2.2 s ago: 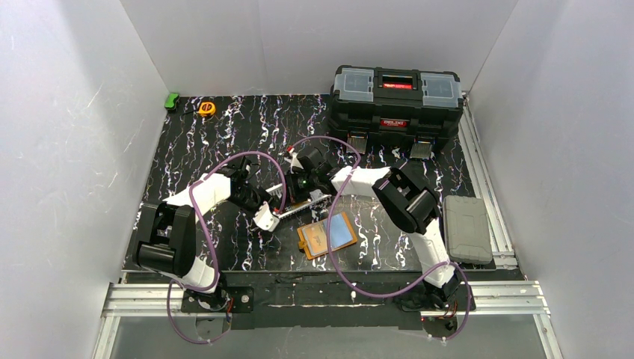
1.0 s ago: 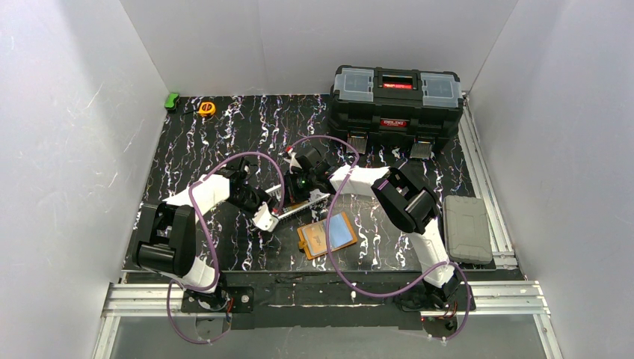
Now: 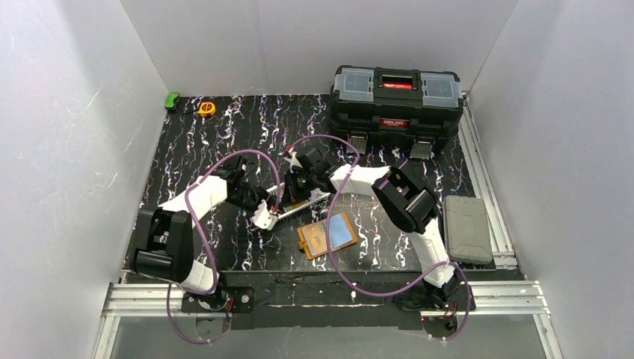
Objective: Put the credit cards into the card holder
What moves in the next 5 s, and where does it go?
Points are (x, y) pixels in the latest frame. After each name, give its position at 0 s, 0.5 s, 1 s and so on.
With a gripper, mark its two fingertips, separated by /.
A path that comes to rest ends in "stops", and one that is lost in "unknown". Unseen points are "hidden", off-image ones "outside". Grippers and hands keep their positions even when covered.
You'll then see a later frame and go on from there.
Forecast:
left gripper: (273, 210)/(278, 202) (273, 208)/(277, 200) (272, 205)/(276, 198) (273, 207)/(277, 199) (273, 210)/(277, 202) (273, 210)/(277, 202) (273, 210)/(277, 202) (273, 210)/(277, 202) (274, 210)/(278, 202) (274, 206)/(278, 198) (267, 198)/(275, 187)
right gripper: (284, 197)/(291, 202) (284, 197)/(291, 202) (283, 197)/(290, 202) (281, 198)/(288, 203) (280, 199)/(287, 203) (280, 197)/(287, 202) (281, 195)/(288, 200) (281, 195)/(288, 200) (282, 194)/(288, 199) (288, 193)/(292, 197) (294, 185)/(298, 189)

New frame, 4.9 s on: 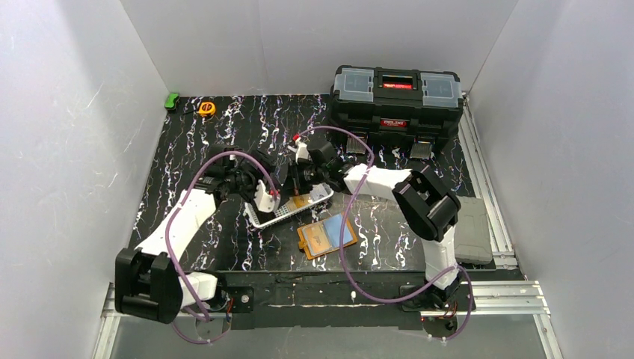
black credit card: (287, 189) (330, 191) (356, 229) (355, 232) stops
left gripper: (269, 200)/(276, 189) (248, 181)/(268, 174) (291, 241)/(300, 228) (298, 244)/(305, 232) stops
right gripper: (288, 185)/(292, 189) (333, 184)/(336, 188) (361, 227)/(363, 231) (360, 229)/(362, 233) (360, 230)/(362, 234) stops

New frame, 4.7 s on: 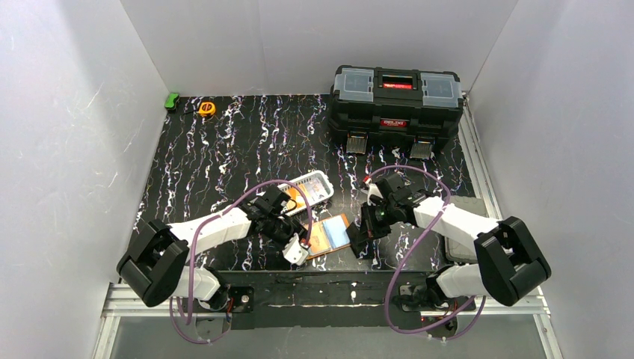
black credit card: (355, 236) (350, 234) (334, 232) (329, 234) (332, 233) (336, 233) (340, 232) stops
right gripper: (359, 232)/(361, 236) (354, 231)/(356, 235) (340, 228)/(343, 232) (335, 229)/(338, 233) (338, 228)/(341, 232) (342, 228)/(345, 232) (346, 227)/(349, 231) stops

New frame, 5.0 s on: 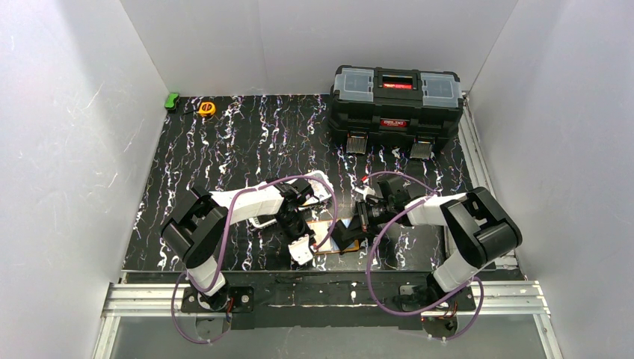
black credit card: (342, 235) (342, 235) (342, 236) (342, 236) (340, 235) (337, 233) (334, 232) (331, 228) (328, 226) stops
right gripper: (348, 230)/(351, 234) (348, 230)/(351, 234) (348, 231)/(351, 235) (348, 231)/(351, 235) (346, 230)/(349, 234) (343, 227)/(346, 231) (339, 226)/(342, 230) (337, 224)/(340, 228) (336, 222)/(339, 226) (329, 223)/(333, 227) (322, 225)/(326, 229)

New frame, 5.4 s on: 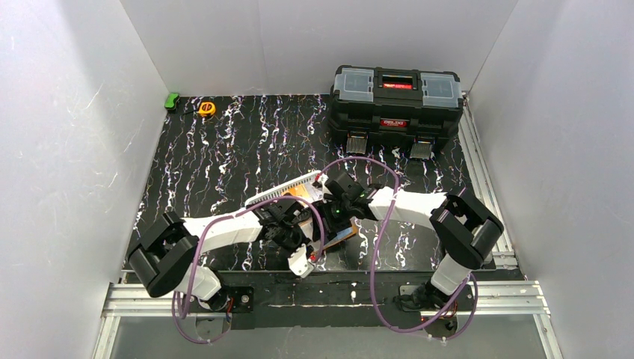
black credit card: hidden hidden hidden (322, 228) (322, 228) (321, 228) (314, 230) (310, 231) stops
left gripper: (304, 249)/(311, 242) (304, 249)/(311, 242) (303, 249)/(310, 242) (302, 249)/(309, 242) (302, 249)/(309, 242) (302, 249)/(309, 242) (301, 249)/(308, 242) (299, 249)/(306, 242) (296, 245)/(305, 231) (286, 220)/(304, 202) (280, 195)/(303, 182)
right gripper: (317, 224)/(323, 230) (318, 226)/(324, 232) (321, 223)/(327, 229) (325, 221)/(330, 226) (332, 221)/(336, 224) (332, 223)/(336, 226) (323, 224)/(327, 227) (321, 222)/(325, 225) (329, 194)/(337, 200) (338, 180)/(346, 189) (336, 190)/(343, 197)

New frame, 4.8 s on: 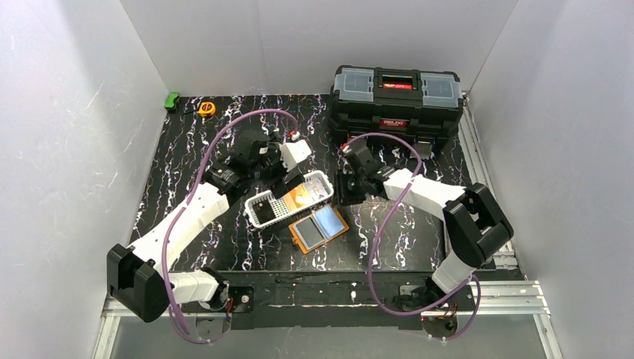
left gripper: (277, 195)/(301, 181) (283, 195)/(305, 183) (288, 195)/(310, 185) (293, 195)/(313, 186) (294, 200)/(313, 195) (291, 202)/(309, 198) (277, 192)/(297, 185) (265, 193)/(285, 181) (260, 201)/(275, 185) (260, 201)/(275, 185) (262, 209)/(279, 193)
right gripper: (337, 197)/(343, 204) (335, 183)/(343, 189) (334, 168)/(344, 174) (343, 173)/(349, 180) (346, 177)/(352, 183) (343, 177)/(349, 183) (319, 180)/(327, 183) (306, 184)/(315, 186) (304, 189)/(313, 191) stops

